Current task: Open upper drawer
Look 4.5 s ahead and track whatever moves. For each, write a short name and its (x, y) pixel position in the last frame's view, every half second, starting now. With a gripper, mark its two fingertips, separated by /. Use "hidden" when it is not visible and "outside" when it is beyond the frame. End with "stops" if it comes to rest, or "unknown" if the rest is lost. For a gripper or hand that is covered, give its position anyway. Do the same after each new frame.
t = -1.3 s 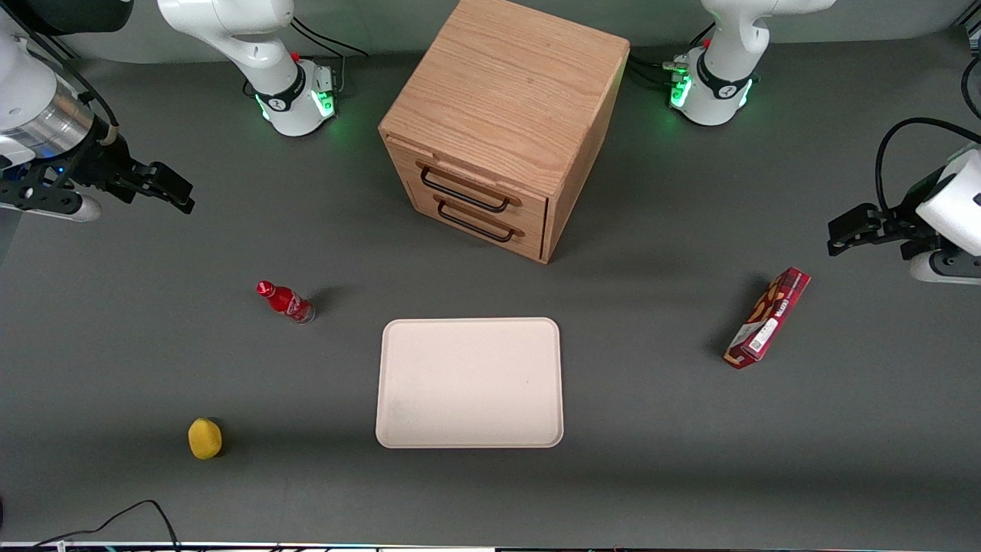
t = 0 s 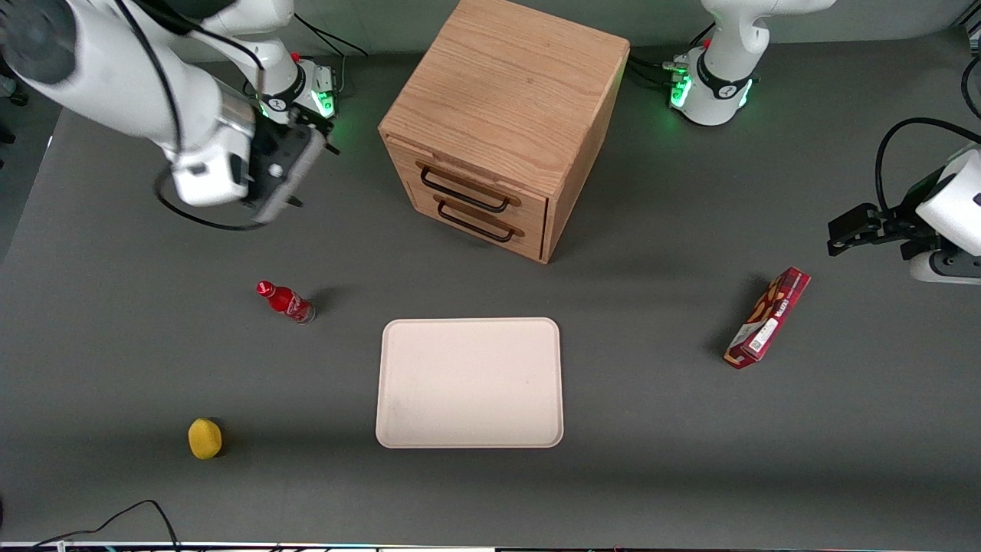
wooden upper drawer with black handle: (494, 132) (494, 132) (494, 132) (489, 141) (484, 151) (466, 184) (447, 220) (441, 232) (439, 237) (436, 242)
left gripper: (339, 152)/(317, 127) (416, 167)/(389, 157) (456, 184)/(434, 174) (457, 194)/(439, 186) (457, 203)/(444, 198) (435, 240)/(423, 235) (400, 282)/(388, 275) (337, 278)/(329, 269) (265, 260)/(262, 251) (193, 243)/(195, 232)

